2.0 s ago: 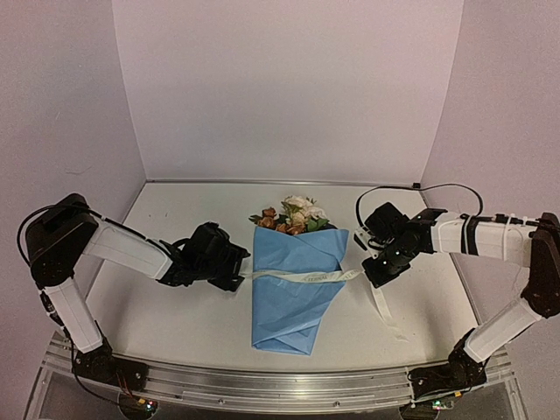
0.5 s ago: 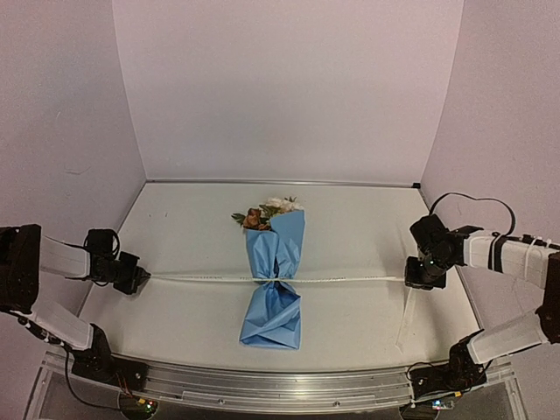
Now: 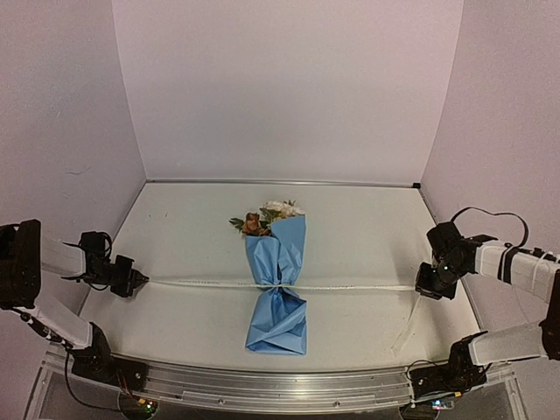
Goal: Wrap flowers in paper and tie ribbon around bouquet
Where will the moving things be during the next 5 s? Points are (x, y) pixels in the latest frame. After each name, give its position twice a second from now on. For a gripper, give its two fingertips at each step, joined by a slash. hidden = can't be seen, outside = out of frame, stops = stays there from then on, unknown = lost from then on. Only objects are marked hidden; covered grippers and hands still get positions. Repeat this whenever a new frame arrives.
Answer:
cream printed ribbon: (295, 287) (297, 291) (290, 293) (282, 292) stops
left gripper: (149, 280)/(149, 278) (145, 279)/(145, 278) (147, 259)/(147, 257) (157, 226)/(157, 224) (172, 202)/(172, 200) (172, 191)/(172, 189) (171, 190)/(171, 188) (171, 190)/(171, 189) (171, 191)/(171, 189) (169, 207)/(169, 205) (168, 216)/(168, 215)
right gripper: (417, 287)/(417, 290) (421, 292)/(421, 294) (422, 296)/(423, 300) (413, 291)/(415, 297) (292, 248)/(297, 253) (213, 246)/(218, 251) (200, 246)/(204, 250) (195, 245)/(198, 249) (190, 245)/(194, 249) (208, 261)/(210, 265) (218, 261)/(222, 265)

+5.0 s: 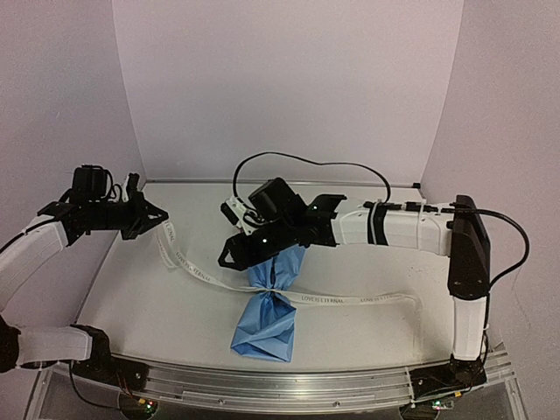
cream printed ribbon: (280, 292) (279, 292) (278, 291) (278, 291) (287, 293) (301, 298) stops
left gripper: (168, 217)/(168, 215) (166, 200)/(166, 198) (167, 198)/(167, 196) (168, 199)/(168, 197) (179, 231)/(179, 229) (215, 272)/(215, 270) (230, 276)/(229, 274) (240, 274)/(239, 273) (238, 271)/(239, 268) (239, 264)/(241, 260) (244, 253)/(246, 249)
right gripper: (219, 261)/(222, 265) (196, 257)/(199, 261) (194, 258)/(196, 261) (196, 256)/(197, 258) (230, 265)/(231, 266) (273, 300)/(275, 302) (296, 308)/(298, 310) (315, 311)/(319, 313) (341, 303)/(347, 310) (364, 298)/(373, 306) (393, 294)/(406, 299)

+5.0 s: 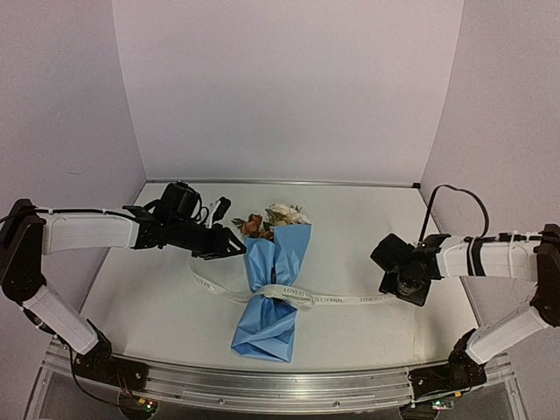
cream printed ribbon: (304, 298) (299, 296) (293, 293) (277, 286) (270, 283) (269, 282) (268, 281) (266, 280) (263, 279) stops
left gripper: (244, 253)/(246, 249) (243, 251)/(244, 247) (241, 250)/(243, 245) (243, 234)/(246, 227) (252, 240)/(250, 222) (256, 240)/(253, 226) (258, 237)/(257, 230) (260, 229)/(260, 226) (255, 228)/(255, 226) stops
right gripper: (393, 294)/(406, 299) (369, 268)/(377, 272) (346, 242)/(349, 245) (282, 236)/(283, 239) (265, 238)/(266, 241) (270, 245)/(272, 248) (277, 252)/(280, 256) (294, 261)/(297, 266) (297, 277)/(301, 281) (300, 290)/(305, 295) (303, 296)/(306, 300)

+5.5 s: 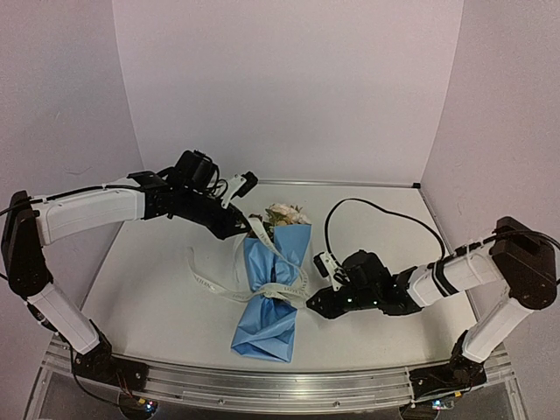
cream printed ribbon: (260, 278) (256, 276) (258, 279) (269, 283) (270, 285) (269, 286) stops
left gripper: (250, 229)/(250, 227) (247, 249)/(248, 248) (252, 271)/(253, 269) (308, 264)/(309, 262) (328, 273)/(328, 271) (316, 288)/(316, 284) (302, 307)/(303, 304) (271, 283)/(272, 279) (271, 274)/(273, 269) (275, 271)/(277, 267) (274, 269)/(276, 265)
right gripper: (306, 303)/(308, 305) (304, 271)/(306, 274) (291, 250)/(292, 253) (286, 246)/(288, 249) (286, 250)/(288, 252) (289, 259)/(291, 261) (288, 264)/(290, 266) (282, 273)/(284, 276) (283, 272)/(285, 275) (283, 270)/(285, 272) (280, 268)/(282, 271)

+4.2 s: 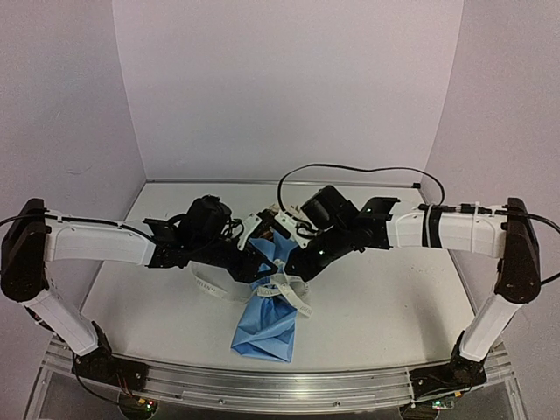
left gripper: (275, 272)/(277, 268) (274, 270)/(277, 266) (274, 269)/(276, 264) (274, 268)/(275, 264) (274, 269)/(274, 266) (273, 265)/(273, 263) (270, 263)/(270, 260) (266, 260)/(266, 258) (258, 258)/(258, 256) (250, 256)/(250, 254) (235, 263)/(235, 260)
right gripper: (284, 270)/(286, 273) (282, 269)/(283, 272) (279, 268)/(281, 270) (277, 267)/(279, 270) (278, 269)/(280, 273) (282, 280)/(285, 284) (288, 291)/(291, 296) (294, 302)/(298, 307) (305, 309)/(308, 313) (317, 315)/(320, 318) (320, 317)/(322, 319)

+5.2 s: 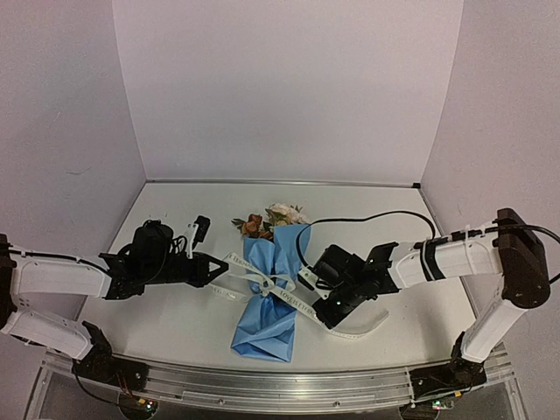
left gripper: (228, 268)/(228, 265) (219, 265)/(219, 262) (228, 272)/(228, 269) (231, 270)/(231, 268) (231, 270)/(231, 267) (228, 267)/(228, 264) (227, 264)/(227, 262) (230, 271)/(230, 267) (220, 278)/(221, 274) (215, 284)/(216, 279) (239, 283)/(241, 279)
right gripper: (318, 316)/(320, 318) (318, 313)/(321, 316) (303, 312)/(306, 316) (287, 301)/(290, 306) (282, 300)/(286, 304) (283, 298)/(285, 302) (285, 293)/(287, 297) (276, 286)/(278, 291) stops

